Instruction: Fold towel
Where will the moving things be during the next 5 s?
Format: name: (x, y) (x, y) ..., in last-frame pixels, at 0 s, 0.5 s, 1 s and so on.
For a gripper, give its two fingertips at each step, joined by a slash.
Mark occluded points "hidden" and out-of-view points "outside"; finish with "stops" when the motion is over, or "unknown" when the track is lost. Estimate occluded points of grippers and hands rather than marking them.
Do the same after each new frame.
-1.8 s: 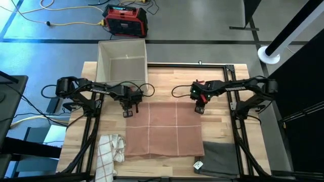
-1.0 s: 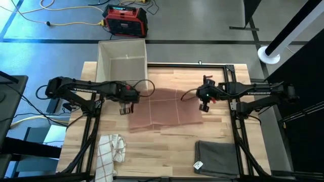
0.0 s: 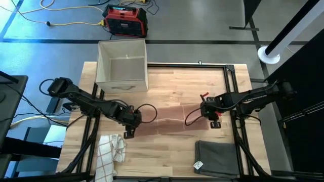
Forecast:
pink checked towel: (171, 120) (172, 120) (172, 120) (172, 120) (172, 120) (176, 119) (175, 111) (164, 112) (159, 114) stops
left gripper: (135, 131)/(133, 131) (136, 129)/(129, 128) (133, 126)/(125, 124) (127, 133)/(118, 130) (129, 132)/(121, 130) (132, 130)/(125, 129) (139, 121)/(133, 121) (144, 116)/(139, 116) (143, 116)/(138, 116) (143, 114)/(138, 114) (144, 107)/(138, 110)
right gripper: (208, 124)/(209, 124) (207, 122)/(212, 123) (200, 111)/(207, 114) (202, 109)/(207, 114) (202, 111)/(206, 115) (206, 112)/(208, 113) (201, 99)/(203, 101) (167, 104)/(168, 105) (153, 108)/(154, 109) (153, 107)/(157, 110) (169, 107)/(174, 111)

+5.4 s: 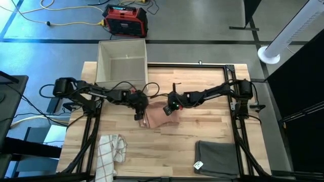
pink checked towel: (159, 115) (158, 114) (158, 114) (157, 114) (160, 115) (169, 116) (172, 116) (172, 116) (184, 117) (194, 111) (202, 100)
left gripper: (145, 113)/(141, 114) (141, 114)/(136, 115) (141, 113)/(135, 114) (140, 112)/(135, 114) (138, 111)/(132, 113) (131, 109)/(126, 111) (132, 105)/(127, 108) (136, 104)/(131, 107) stops
right gripper: (169, 109)/(175, 114) (168, 114)/(173, 118) (166, 113)/(170, 117) (164, 113)/(167, 116) (165, 113)/(168, 116) (172, 115)/(175, 117) (180, 112)/(184, 115) (171, 111)/(174, 114) (179, 114)/(181, 116) (189, 110)/(191, 111) (197, 101)/(199, 102)

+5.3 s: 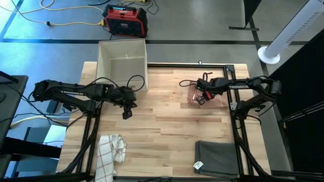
pink checked towel: (207, 94) (206, 102) (204, 111) (204, 118) (204, 119) (204, 119) (204, 115) (204, 110) (205, 111) (212, 133) (218, 155)
right gripper: (201, 96)/(203, 97) (198, 104)/(200, 106) (196, 113)/(198, 114) (195, 120)/(198, 122) (199, 115)/(204, 116) (206, 106)/(212, 106) (205, 106)/(210, 107) (204, 107)/(208, 107) (205, 111)/(207, 111) (208, 131)/(211, 132) (211, 152)/(214, 154)

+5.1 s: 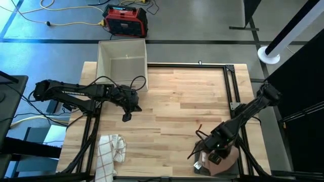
pink checked towel: (219, 160) (219, 161) (219, 163) (218, 163) (217, 163) (213, 162) (211, 161) (208, 149) (205, 134) (202, 119) (203, 106)
dark gray towel: (217, 159) (217, 159) (217, 159) (217, 159) (216, 159) (212, 158) (210, 158) (208, 147) (205, 133) (203, 119) (204, 106)
left gripper: (142, 110)/(135, 112) (142, 110)/(135, 111) (142, 110)/(135, 111) (142, 109)/(135, 111) (142, 107)/(136, 109) (142, 105)/(136, 107) (142, 105)/(136, 107) (142, 104)/(136, 106) (142, 103)/(136, 105) stops
right gripper: (212, 156)/(215, 158) (212, 151)/(216, 154) (213, 148)/(220, 151) (218, 150)/(226, 153) (206, 153)/(212, 160) (203, 155)/(207, 160) (209, 159)/(213, 162) (207, 148)/(210, 151) (201, 133)/(204, 136) (196, 119)/(199, 121) (196, 106)/(198, 108)

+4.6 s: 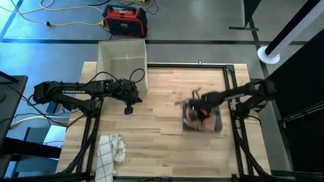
pink checked towel: (201, 116) (204, 104) (206, 91) (208, 81) stops
dark gray towel: (202, 116) (204, 103) (207, 90) (209, 80) stops
white checked towel: (109, 156) (109, 156) (109, 156) (109, 156) (109, 156) (109, 156) (109, 156) (109, 156) (109, 156) (109, 156) (135, 141)
left gripper: (142, 101)/(137, 104) (142, 100)/(137, 103) (142, 100)/(137, 102) (142, 99)/(137, 102) (142, 100)/(136, 102) (141, 100)/(136, 102) (140, 102)/(135, 104) (141, 107)/(136, 109) (133, 127)/(127, 128) (121, 146)/(114, 146) (136, 136)/(131, 136)
right gripper: (194, 116)/(197, 118) (196, 104)/(199, 106) (198, 92)/(200, 94) (199, 82)/(201, 85) (201, 82)/(204, 86) (203, 82)/(206, 87) (204, 82)/(207, 87) (198, 92)/(202, 96) (201, 107)/(206, 111) (204, 112)/(209, 116) (204, 113)/(209, 117)

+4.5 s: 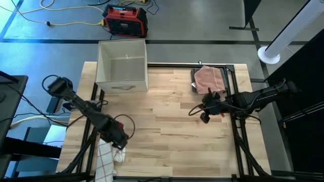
white checked towel: (109, 156) (135, 141) (161, 126) (165, 123) (154, 128) (154, 128) (154, 128) (156, 129) (170, 122) (183, 115) (165, 104)
left gripper: (121, 146)/(114, 146) (136, 136)/(131, 136) (151, 126)/(148, 127) (153, 124)/(150, 124) (147, 126)/(141, 127) (138, 135)/(132, 135) (134, 141)/(129, 141) (137, 135)/(131, 135) (141, 124)/(135, 124) (145, 113)/(140, 113) (143, 113)/(138, 114)
right gripper: (204, 112)/(209, 116) (204, 113)/(209, 117) (204, 115)/(209, 118) (204, 116)/(209, 119) (204, 117)/(210, 120) (191, 119)/(198, 121) (177, 116)/(184, 118) (179, 108)/(181, 109) (180, 97)/(182, 98) (182, 85)/(183, 86) (172, 87)/(173, 88)

